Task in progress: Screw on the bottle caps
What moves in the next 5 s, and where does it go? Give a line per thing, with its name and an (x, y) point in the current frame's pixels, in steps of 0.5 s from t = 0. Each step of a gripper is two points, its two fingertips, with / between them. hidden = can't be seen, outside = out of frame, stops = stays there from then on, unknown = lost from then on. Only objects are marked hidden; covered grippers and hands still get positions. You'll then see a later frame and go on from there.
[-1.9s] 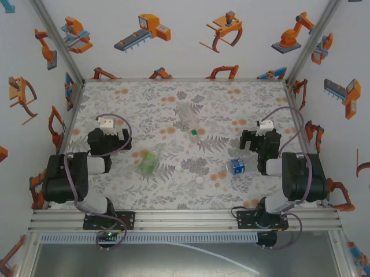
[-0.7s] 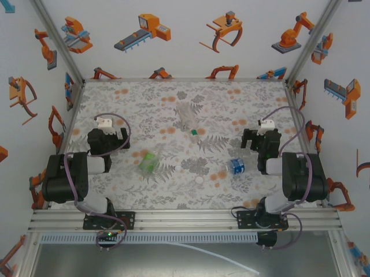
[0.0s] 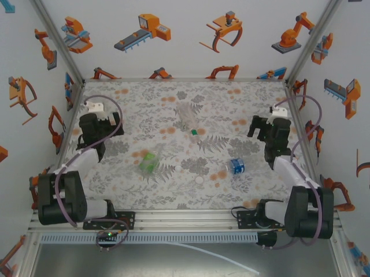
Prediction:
clear bottle with blue label: (240, 166) (240, 166) (240, 166) (240, 166) (240, 166) (240, 165) (238, 161) (233, 154) (212, 150) (195, 146) (188, 143)
robot's left gripper: (101, 118)/(120, 116) (100, 118)/(119, 115) (104, 124)/(123, 120) (104, 124)/(123, 121) (106, 126)/(125, 123) (109, 127)/(128, 124) (115, 128)/(133, 126) (129, 124)/(146, 123) (149, 122)/(164, 125) (172, 134)/(184, 143) (185, 143)/(194, 151)
robot's right gripper: (255, 119)/(275, 123) (257, 135)/(268, 149) (258, 149)/(263, 166) (245, 152)/(250, 169) (244, 157)/(248, 172) (242, 158)/(246, 170) (238, 150)/(245, 159) (221, 144)/(232, 141) (208, 156)/(210, 142) (196, 151)/(189, 143) (190, 150)/(181, 145)

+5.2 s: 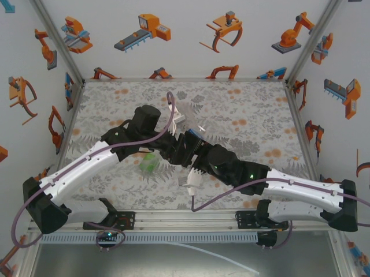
clear bottle with blue label: (188, 143) (184, 141) (180, 138) (181, 137) (184, 137) (185, 138) (185, 139) (185, 139) (185, 139) (177, 137) (164, 137)
robot's left gripper: (188, 145)/(194, 151) (184, 141)/(191, 148) (177, 139)/(184, 146) (180, 137)/(185, 147) (188, 137)/(187, 150) (190, 139)/(188, 153) (190, 139)/(187, 155) (191, 138)/(187, 154) (192, 141)/(189, 154) (182, 136)/(185, 147) (162, 136)/(169, 143)
robot's right gripper: (190, 150)/(181, 145) (195, 148)/(183, 138) (194, 142)/(204, 120) (205, 127)/(224, 116) (184, 131)/(196, 116) (181, 129)/(188, 118) (180, 132)/(186, 120) (180, 133)/(187, 121) (182, 132)/(188, 120) (195, 127)/(211, 114) (200, 127)/(216, 123)

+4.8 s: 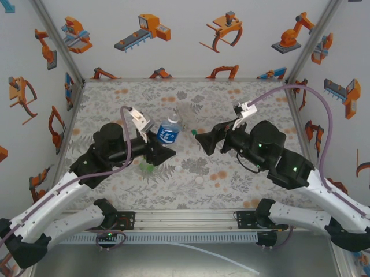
clear bottle with blue label: (166, 135) (159, 139) (155, 141) (151, 144) (148, 146) (144, 147) stops
robot's left gripper: (167, 134)/(174, 143) (158, 138)/(165, 145) (158, 142)/(166, 149) (159, 146)/(166, 154) (150, 145)/(159, 151) (138, 148)/(148, 153) stops
robot's right gripper: (202, 124)/(218, 117) (198, 135)/(214, 133) (200, 150)/(214, 150) (202, 159)/(212, 159) (185, 160)/(194, 158) (170, 161)/(178, 158) (171, 160)/(179, 157) (171, 160)/(178, 157) (171, 161)/(178, 158) (171, 162)/(178, 159) (172, 163)/(175, 161)

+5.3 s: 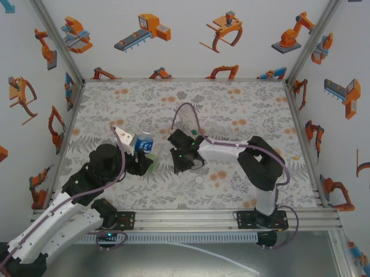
clear bottle with blue label: (143, 146) (146, 145) (146, 146) (145, 148) (145, 149) (145, 150) (145, 150) (146, 150) (146, 150) (149, 151) (154, 153)
robot's left gripper: (141, 146)/(151, 151) (144, 143)/(155, 148) (145, 144)/(155, 149) (142, 148)/(152, 152) (144, 149)/(153, 154) (143, 149)/(153, 154) (144, 150)/(153, 154) (144, 150)/(154, 154) (144, 150)/(153, 154) (145, 151)/(155, 156) (154, 150)/(161, 160)
robot's right gripper: (174, 164)/(178, 163) (183, 162)/(189, 163) (183, 157)/(192, 156) (179, 164)/(188, 160) (179, 165)/(186, 162) (179, 166)/(186, 163) (179, 167)/(186, 164) (178, 168)/(185, 166) (179, 168)/(185, 166) (180, 164)/(186, 162) (185, 151)/(190, 146)

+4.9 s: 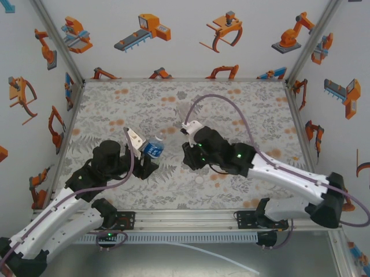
clear bottle with blue label: (152, 151) (163, 162) (168, 168) (169, 171) (169, 174) (168, 175) (168, 173) (170, 169) (172, 169) (173, 170) (175, 171)
white and blue bottle cap: hidden (191, 159) (191, 164) (189, 167) (188, 170) (187, 171) (185, 168) (185, 163) (187, 163) (190, 165) (192, 167)
robot's left gripper: (151, 149)/(159, 157) (164, 159)/(166, 174) (172, 165)/(172, 179) (173, 167)/(172, 182) (174, 169)/(173, 183) (174, 171)/(172, 185) (174, 169)/(173, 183) (174, 164)/(175, 177) (176, 165)/(177, 178) (180, 166)/(179, 180) (181, 168)/(179, 182)
robot's right gripper: (182, 152)/(187, 148) (190, 157)/(193, 149) (187, 164)/(188, 156) (185, 167)/(186, 158) (185, 169)/(185, 160) (183, 171)/(183, 162) (181, 161)/(184, 154) (188, 150)/(194, 151) (189, 148)/(197, 150) (192, 146)/(202, 141) (194, 170)/(195, 154)

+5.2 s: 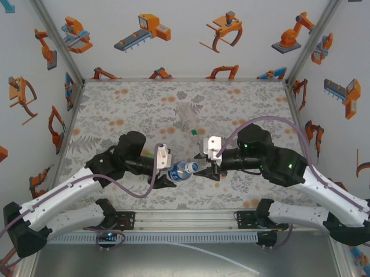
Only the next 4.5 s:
robot's left gripper: (182, 168)/(180, 182) (181, 169)/(180, 183) (179, 172)/(177, 186) (178, 171)/(177, 184) (173, 169)/(174, 182) (174, 165)/(175, 179) (177, 167)/(176, 181) (178, 170)/(177, 184) stops
robot's right gripper: (190, 170)/(191, 156) (188, 170)/(188, 160) (184, 168)/(185, 159) (185, 157)/(190, 154) (188, 154)/(193, 157) (188, 151)/(197, 155) (191, 151)/(199, 141) (188, 170)/(187, 158) (188, 175)/(186, 163) (187, 175)/(185, 164)

